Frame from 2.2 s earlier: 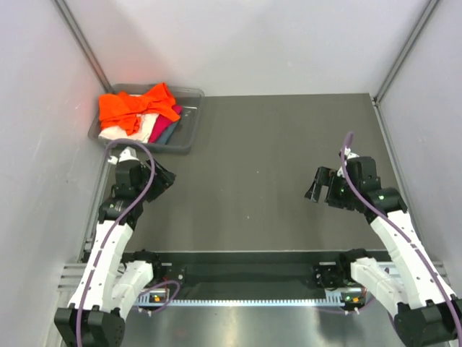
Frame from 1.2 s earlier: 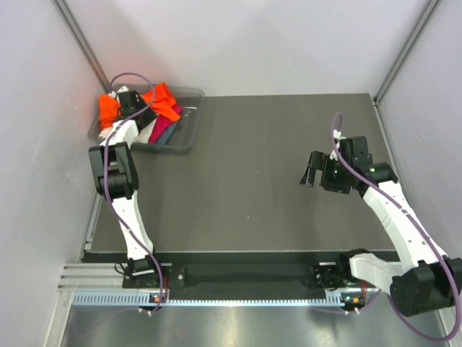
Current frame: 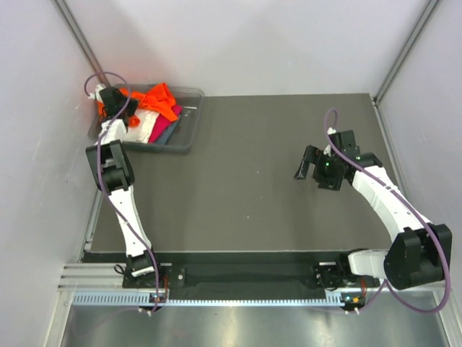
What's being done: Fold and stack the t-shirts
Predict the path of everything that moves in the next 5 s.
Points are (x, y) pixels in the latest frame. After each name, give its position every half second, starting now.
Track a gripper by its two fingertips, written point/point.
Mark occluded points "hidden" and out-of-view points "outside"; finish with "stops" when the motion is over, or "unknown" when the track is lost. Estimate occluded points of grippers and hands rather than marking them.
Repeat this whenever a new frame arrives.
orange t-shirt: (139, 103) (178, 116) (216, 132) (224, 182) (224, 182) (229, 181) (243, 182) (261, 202) (261, 203) (261, 202) (256, 192)
robot's left gripper: (138, 101)/(138, 101) (165, 60)/(165, 60) (229, 126)/(231, 126) (201, 182)/(220, 182) (188, 204)/(200, 198) (212, 199)/(212, 199) (232, 175)/(232, 175) (208, 194)/(221, 193) (214, 191)/(228, 191) (202, 179)/(216, 178) (214, 171)/(214, 171)
robot's right gripper: (296, 177)/(319, 185) (294, 165)/(317, 171) (289, 170)/(312, 172) (259, 194)/(278, 192) (238, 202)/(254, 197) (252, 197)/(252, 197) (272, 178)/(272, 178) (303, 173)/(317, 176) (269, 182)/(287, 180) (268, 179)/(283, 180) (276, 177)/(276, 177)

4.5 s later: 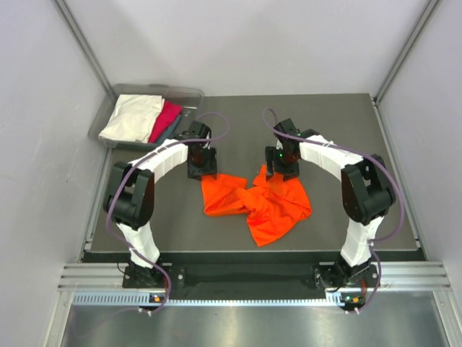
orange t-shirt: (261, 202) (255, 192) (251, 167) (257, 191) (261, 212) (261, 212) (260, 211) (264, 194) (272, 170) (260, 183) (268, 169)
robot's left gripper: (202, 180)/(216, 178) (214, 171)/(214, 171) (200, 139)/(200, 139) (156, 172)/(174, 165) (215, 194)/(229, 194) (227, 203)/(237, 204) (233, 200)/(233, 200) (230, 151)/(230, 151) (184, 131)/(184, 131) (182, 124)/(182, 124) (194, 135)/(194, 135)
robot's right gripper: (268, 179)/(283, 180) (276, 177)/(276, 177) (290, 141)/(290, 141) (311, 161)/(312, 161) (313, 187)/(313, 187) (316, 192)/(316, 192) (315, 194)/(315, 194) (319, 174)/(319, 174) (358, 152)/(359, 152) (360, 123)/(360, 123) (330, 110)/(330, 110)

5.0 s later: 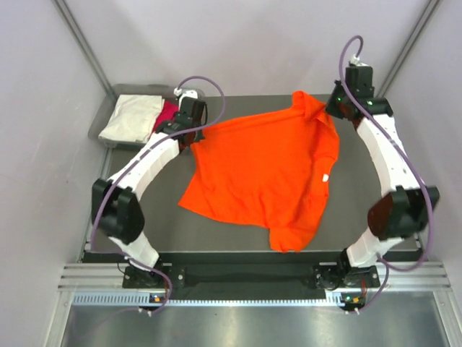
orange t-shirt: (269, 168) (265, 169) (261, 170) (261, 170) (261, 170) (263, 170) (258, 168) stops
robot's left gripper: (193, 135)/(193, 135) (190, 142)/(200, 142) (179, 196)/(186, 194) (181, 207)/(187, 202) (178, 211)/(185, 205) (183, 202)/(183, 202) (176, 201)/(176, 201) (179, 204)/(179, 204) stops
robot's right gripper: (327, 108)/(327, 108) (315, 114)/(334, 119) (313, 197)/(328, 206) (313, 210)/(325, 220) (312, 218)/(324, 228) (319, 222)/(319, 222) (303, 169)/(318, 175) (310, 197)/(315, 199) (307, 191)/(316, 194) (304, 190)/(312, 193) (309, 189)/(310, 190)

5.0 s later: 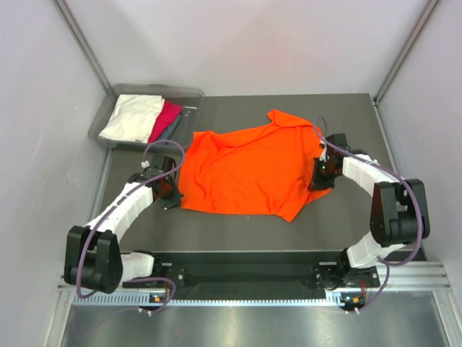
orange t-shirt: (256, 168) (261, 153) (310, 160) (344, 173) (292, 184) (287, 182) (290, 182) (290, 188) stops
robot's left gripper: (180, 205)/(180, 205) (181, 187)/(181, 187) (188, 129)/(188, 129) (158, 104)/(158, 104) (205, 107)/(205, 107) (221, 122)/(221, 122) (219, 129)/(219, 129) (212, 145)/(212, 145) (216, 156)/(216, 156) (215, 158)/(215, 158) (208, 156)/(216, 155)
robot's right gripper: (310, 189)/(311, 189) (336, 146)/(336, 146) (424, 91)/(424, 91) outside (400, 90)/(400, 90) (363, 104)/(363, 105) (361, 119)/(361, 119) (361, 152)/(361, 152) (365, 170)/(365, 170) (359, 183)/(360, 184) (350, 171)/(371, 182)

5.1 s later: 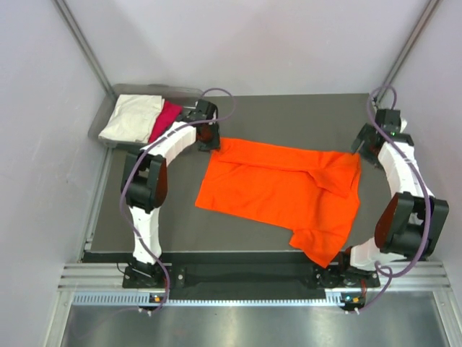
robot's left gripper: (211, 151)/(218, 150) (224, 148)/(227, 148) (225, 145)/(227, 145) (225, 145)/(227, 144) (222, 134)/(228, 133) (220, 139)/(226, 138) (225, 158)/(229, 157) (221, 157)/(228, 156) (219, 158)/(228, 158) (220, 158)/(225, 158) (223, 157)/(223, 157)
robot's right gripper: (356, 155)/(377, 166) (358, 153)/(372, 160) (355, 158)/(364, 164) (365, 164)/(365, 164) (364, 143)/(364, 143) (356, 137)/(375, 147) (360, 157)/(368, 163) (355, 164)/(361, 168) (352, 170)/(357, 174) stops

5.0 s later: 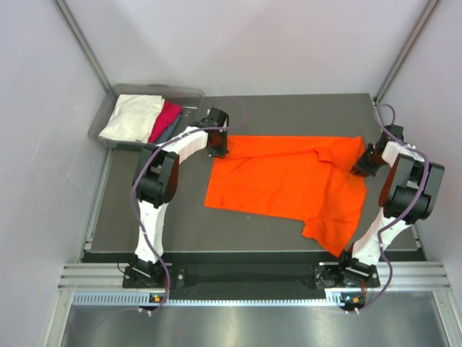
robot's left gripper: (223, 157)/(223, 157) (223, 157)/(223, 157) (223, 156)/(223, 156) (223, 156)/(223, 156) (223, 155)/(223, 155) (224, 154)/(224, 154) (223, 153)/(223, 153) (218, 151)/(218, 151) (219, 152)/(219, 152) (223, 148)/(228, 147) (233, 148)/(236, 147)
robot's right gripper: (352, 172)/(355, 174) (353, 169)/(357, 171) (355, 171)/(355, 172) (358, 169)/(358, 169) (355, 168)/(359, 171) (354, 170)/(355, 170) (365, 167)/(365, 167) (361, 183)/(361, 183) (360, 187)/(361, 187) (365, 153)/(380, 163) (357, 154)/(364, 159)

